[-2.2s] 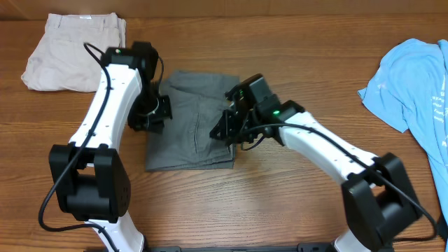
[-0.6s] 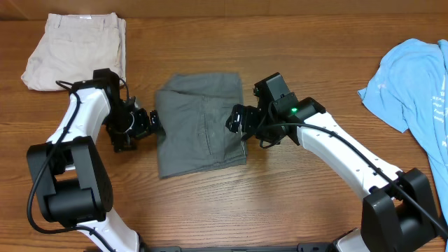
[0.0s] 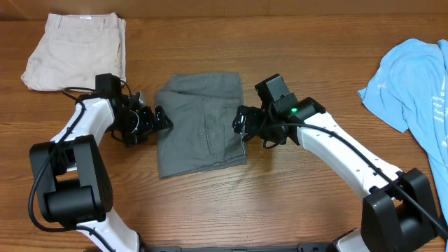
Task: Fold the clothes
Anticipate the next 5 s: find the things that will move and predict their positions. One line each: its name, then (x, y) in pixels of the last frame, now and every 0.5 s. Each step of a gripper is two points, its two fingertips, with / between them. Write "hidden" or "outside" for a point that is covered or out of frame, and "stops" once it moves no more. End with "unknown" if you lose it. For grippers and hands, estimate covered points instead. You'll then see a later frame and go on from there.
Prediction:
folded gray shorts: (201, 124) (201, 124) (207, 118) (187, 94) (152, 62) (116, 49) (100, 44) (89, 42) (82, 43) (78, 44) (82, 48)
robot's left gripper: (149, 138)/(173, 125) (167, 131)/(180, 120) (184, 125)/(184, 125) (157, 85)/(157, 85) (130, 54)/(130, 54) (91, 34)/(91, 34) (69, 33)/(69, 33) (51, 29)/(51, 29) (46, 30)/(46, 30) (32, 36)/(34, 35) (37, 45)/(49, 42)

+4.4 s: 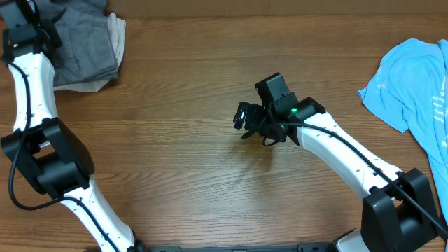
folded gray shorts: (77, 43) (81, 47) (86, 51) (86, 51) (86, 51) (86, 51) (86, 51) (84, 50) (80, 47) stops
robot's left gripper: (34, 35)/(34, 34) (40, 45)/(47, 44) (36, 55)/(59, 50) (49, 81)/(69, 74) (39, 89)/(61, 80) (43, 82)/(63, 74) (53, 83)/(63, 79) (48, 72)/(49, 72) (35, 61)/(35, 61) (25, 73)/(46, 66) (56, 22)/(57, 22)

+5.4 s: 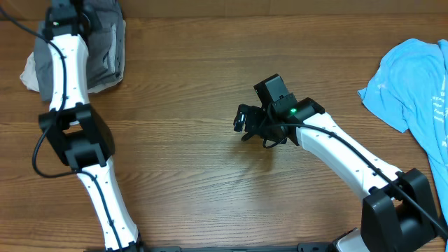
robot's left gripper: (84, 24)/(84, 24) (97, 50)/(98, 50) (95, 46)/(95, 46) (107, 73)/(107, 73) (110, 77)/(110, 77) (76, 29)/(76, 29) (49, 54)/(51, 53) (44, 62)/(56, 56) (34, 24)/(70, 2) (113, 48)/(154, 39) (118, 118)/(167, 129)
robot's right gripper: (235, 123)/(266, 131) (235, 123)/(265, 131) (236, 124)/(266, 132) (236, 125)/(267, 133) (236, 125)/(267, 132) (235, 124)/(266, 132) (234, 122)/(265, 130) (234, 122)/(265, 130) (241, 128)/(275, 136) (299, 150)/(331, 161) (325, 167)/(351, 184)

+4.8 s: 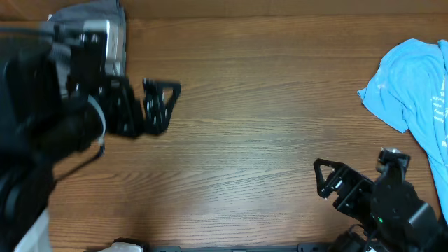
robot's left gripper: (130, 92)/(177, 97) (92, 183)/(144, 207) (118, 191)/(162, 213) (137, 185)/(174, 196) stops
robot's right gripper: (320, 164)/(349, 180) (327, 167)/(350, 185) (342, 157)/(367, 177) (367, 139)/(393, 164) (369, 139)/(395, 164) (371, 139)/(396, 164) (425, 160)/(439, 195) (382, 140)/(398, 164) (348, 133)/(370, 143) (335, 136)/(365, 140) (328, 140)/(361, 143)

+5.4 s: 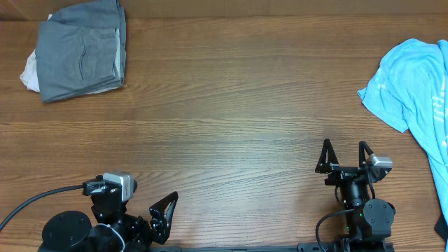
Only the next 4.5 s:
robot's left gripper: (138, 186)/(175, 195) (138, 186)/(175, 195) (135, 185)/(173, 194) (142, 150)/(177, 159) (132, 146)/(167, 149) (126, 148)/(162, 149) stops

